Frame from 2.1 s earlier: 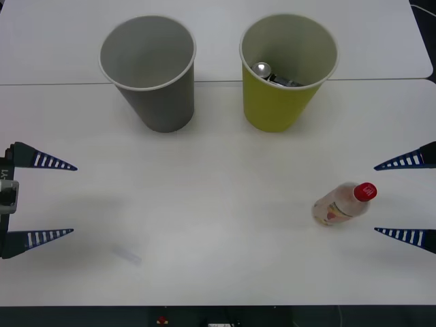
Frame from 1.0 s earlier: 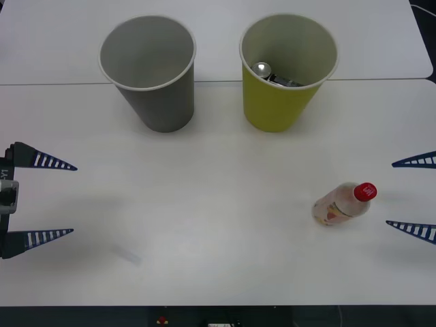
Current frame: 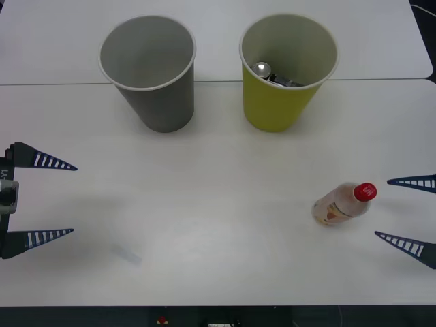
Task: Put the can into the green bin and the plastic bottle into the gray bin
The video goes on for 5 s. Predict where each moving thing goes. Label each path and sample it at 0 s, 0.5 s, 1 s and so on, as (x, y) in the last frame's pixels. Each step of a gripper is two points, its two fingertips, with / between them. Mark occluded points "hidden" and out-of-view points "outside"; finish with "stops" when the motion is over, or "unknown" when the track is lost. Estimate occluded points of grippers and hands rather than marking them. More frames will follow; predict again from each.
plastic bottle with red cap: (343, 204) (343, 204) (343, 204) (342, 205) (340, 209) (343, 203) (347, 188) (340, 166) (316, 144) (289, 111) (250, 77)
robot's right gripper: (379, 231)/(390, 184) (352, 235)/(365, 193) (328, 230)/(343, 191) (323, 222)/(335, 194) (326, 213)/(329, 204) (327, 209)/(330, 200) (332, 198)/(334, 188) (327, 179)/(330, 170) (301, 159)/(306, 149) (273, 129)/(279, 120) (240, 94)/(245, 85)

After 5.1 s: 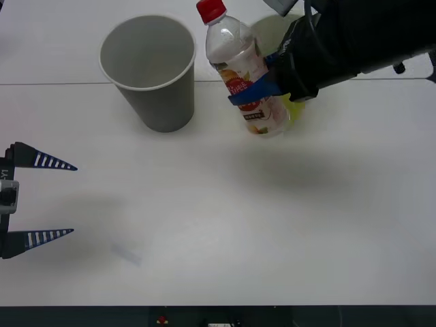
plastic bottle with red cap: (245, 72) (188, 37) (154, 26) (141, 28) (154, 65) (163, 96) (155, 95) (151, 89) stops
robot's right gripper: (233, 88)/(239, 79) (178, 47)/(185, 40) (140, 28)/(148, 21) (129, 25)/(137, 18) (115, 32)/(149, 5) (139, 30)/(172, 0) (197, 49)/(223, 13) (268, 97)/(287, 51) (340, 153)/(346, 99) (378, 188)/(379, 132) (402, 207)/(397, 151)

